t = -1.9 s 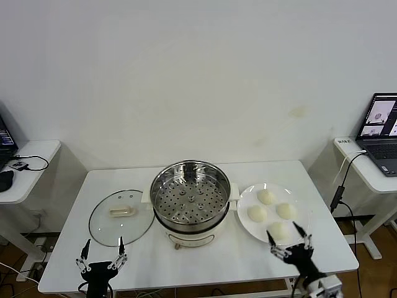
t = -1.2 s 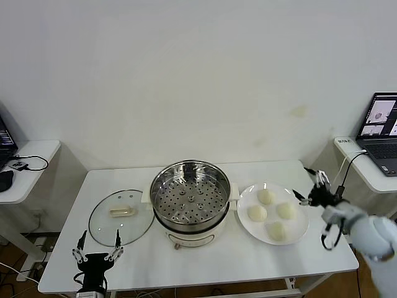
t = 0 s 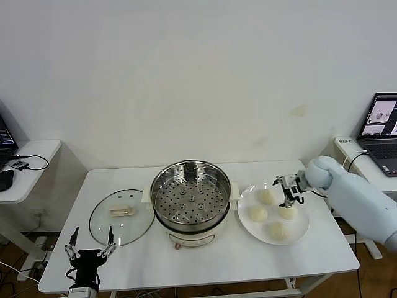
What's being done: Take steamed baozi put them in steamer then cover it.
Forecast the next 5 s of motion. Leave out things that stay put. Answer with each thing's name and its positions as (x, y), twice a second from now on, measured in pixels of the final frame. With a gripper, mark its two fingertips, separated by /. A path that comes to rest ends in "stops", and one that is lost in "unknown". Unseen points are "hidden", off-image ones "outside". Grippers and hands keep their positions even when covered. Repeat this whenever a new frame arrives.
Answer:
white baozi: (266, 197) (266, 197) (266, 197) (266, 190) (264, 174) (246, 169) (217, 173) (188, 176) (188, 178) stops
robot's left gripper: (78, 228)/(109, 227) (74, 226)/(106, 225) (73, 227)/(105, 226) (72, 227)/(104, 225) (75, 225)/(107, 224) (74, 223)/(106, 222) (66, 224)/(99, 222) (63, 224)/(96, 222) (63, 224)/(96, 221) (62, 222)/(96, 220) (65, 218)/(99, 217)
robot's right gripper: (271, 188)/(277, 208) (268, 188)/(274, 207) (265, 190)/(270, 205) (267, 190)/(271, 203) (263, 166)/(267, 180) (224, 143)/(231, 159) (185, 167)/(197, 179) (183, 174)/(196, 182) (182, 176)/(197, 183) (188, 161)/(207, 174) (244, 160)/(257, 181)

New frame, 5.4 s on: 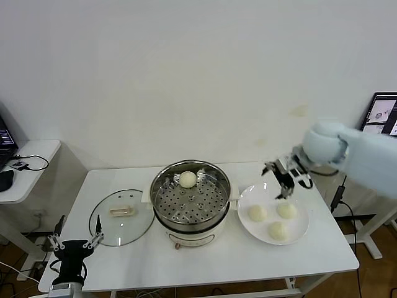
white baozi: (257, 214) (257, 214) (257, 214) (257, 214) (257, 213) (260, 206) (243, 196) (210, 186) (181, 182) (171, 195) (171, 198)
robot's left gripper: (63, 217)/(98, 216) (64, 216)/(97, 215) (61, 217)/(95, 216) (61, 218)/(94, 217) (60, 218)/(94, 217) (61, 217)/(94, 216) (62, 214)/(96, 213) (59, 214)/(94, 213) (53, 213)/(89, 211) stops
robot's right gripper: (268, 185)/(278, 208) (269, 198)/(278, 220) (260, 203)/(267, 224) (257, 205)/(264, 224) (257, 206)/(263, 222) (261, 200)/(266, 215) (252, 162)/(257, 178) (205, 155)/(210, 173) (178, 178)/(182, 196) (171, 188)/(175, 206) (177, 172)/(183, 194)

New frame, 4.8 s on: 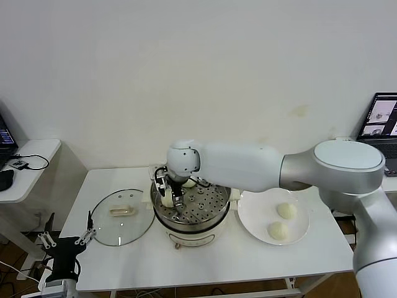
white baozi: (279, 231) (279, 231) (279, 231) (279, 231) (279, 231) (279, 231) (277, 222) (273, 201) (270, 180) (222, 174) (195, 195)
robot's left gripper: (54, 214)/(89, 212) (57, 211)/(93, 209) (64, 212)/(98, 211) (65, 215)/(100, 214) (63, 216)/(98, 214) (63, 216)/(97, 215) (63, 217)/(97, 215) (64, 216)/(98, 214) (64, 213)/(98, 212) (58, 214)/(93, 212) (51, 215)/(87, 212)
robot's right gripper: (171, 181)/(176, 203) (202, 158)/(210, 181) (263, 177)/(274, 199) (283, 207)/(294, 230) (282, 218)/(292, 240) (276, 220)/(285, 241) (277, 223)/(285, 240) (279, 213)/(285, 228) (263, 166)/(269, 182) (213, 164)/(222, 181) (187, 194)/(201, 206)

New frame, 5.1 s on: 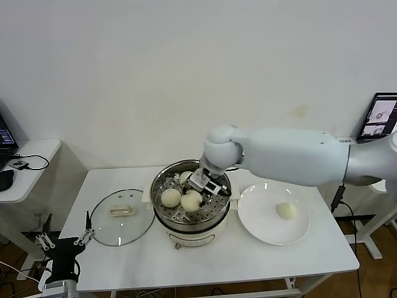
white baozi: (191, 201) (192, 207) (193, 212) stops
white baozi: (286, 210) (286, 210) (286, 210) (286, 210) (286, 210) (286, 210) (286, 210) (286, 210) (286, 210) (282, 200) (272, 175)
robot's left gripper: (51, 215)/(87, 212) (51, 216)/(87, 213) (52, 216)/(87, 213) (53, 213)/(89, 210) (62, 209)/(97, 207) (66, 210)/(101, 209) (63, 211)/(98, 210) (61, 213)/(96, 211) (60, 213)/(95, 212) (60, 212)/(95, 211) (65, 210)/(100, 209)
robot's right gripper: (185, 197)/(200, 209) (186, 208)/(202, 217) (182, 205)/(204, 216) (192, 177)/(212, 194) (250, 163)/(263, 186) (294, 189)/(302, 212) (299, 197)/(306, 219) (289, 199)/(295, 219) (287, 204)/(292, 221) (290, 202)/(294, 216) (281, 169)/(284, 185)

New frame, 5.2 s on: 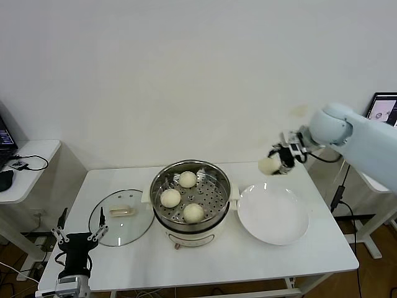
white baozi: (269, 165) (242, 173) (216, 182) (210, 185) (210, 187) stops
robot's left gripper: (66, 209)/(101, 208) (62, 212)/(97, 210) (58, 212)/(93, 210) (59, 213)/(93, 211) (59, 213)/(93, 211) (61, 213)/(95, 211) (63, 212)/(97, 211) (69, 208)/(95, 216) (93, 208)/(102, 223) (110, 200)/(114, 215) (118, 195)/(121, 210)
robot's right gripper: (266, 156)/(269, 173) (224, 157)/(226, 175) (214, 173)/(215, 190) (213, 181)/(213, 198) (213, 175)/(214, 197) (220, 161)/(216, 184) (234, 143)/(219, 164) (295, 173)/(271, 183) (336, 197)/(308, 201) (351, 212)/(321, 214) (356, 221)/(326, 223)

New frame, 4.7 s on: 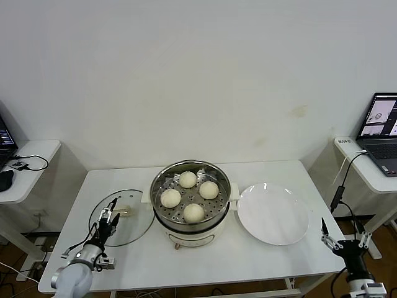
glass lid with cream handle: (122, 218) (122, 218) (122, 218) (119, 217) (106, 214) (94, 210) (103, 203) (127, 193) (161, 188) (183, 190) (190, 192)
robot's left gripper: (115, 198)/(119, 213) (118, 194)/(121, 208) (117, 189)/(120, 204) (118, 189)/(121, 200) (119, 194)/(120, 197) (101, 191)/(101, 192) (75, 177)/(76, 178) (112, 166)/(113, 168) (157, 160)/(157, 162) (182, 162)/(183, 163) (190, 164)/(190, 166)
robot's right gripper: (353, 216)/(323, 218) (355, 223)/(325, 225) (351, 228)/(321, 230) (347, 230)/(318, 232) (346, 229)/(317, 231) (339, 225)/(311, 229) (332, 222)/(304, 227) (328, 223)/(301, 227) (318, 223)/(292, 228) (313, 226)/(288, 231) (312, 228)/(286, 233)

